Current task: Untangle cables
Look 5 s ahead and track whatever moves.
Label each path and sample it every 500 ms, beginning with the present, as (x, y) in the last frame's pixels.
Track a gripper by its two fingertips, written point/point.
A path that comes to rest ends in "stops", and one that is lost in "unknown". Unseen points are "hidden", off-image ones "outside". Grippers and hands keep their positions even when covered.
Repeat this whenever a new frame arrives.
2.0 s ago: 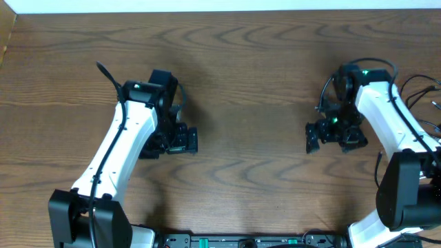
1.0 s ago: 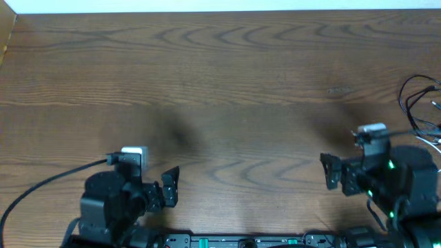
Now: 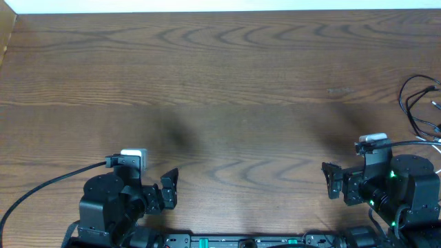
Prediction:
robot's right gripper: (323, 165)/(363, 157) (327, 163)/(368, 154) (318, 150)/(358, 137) (319, 144)/(362, 130) (329, 133)/(375, 126) (339, 133)/(382, 134) (337, 136)/(377, 139) (328, 139)/(369, 137) stops

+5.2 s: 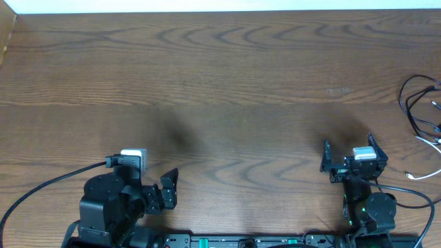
robot's left gripper: (138, 169)/(176, 171) (138, 178)/(176, 180) (138, 149)/(175, 152) (136, 131)/(175, 138) (135, 128)/(177, 136) (152, 137)/(186, 147) stops

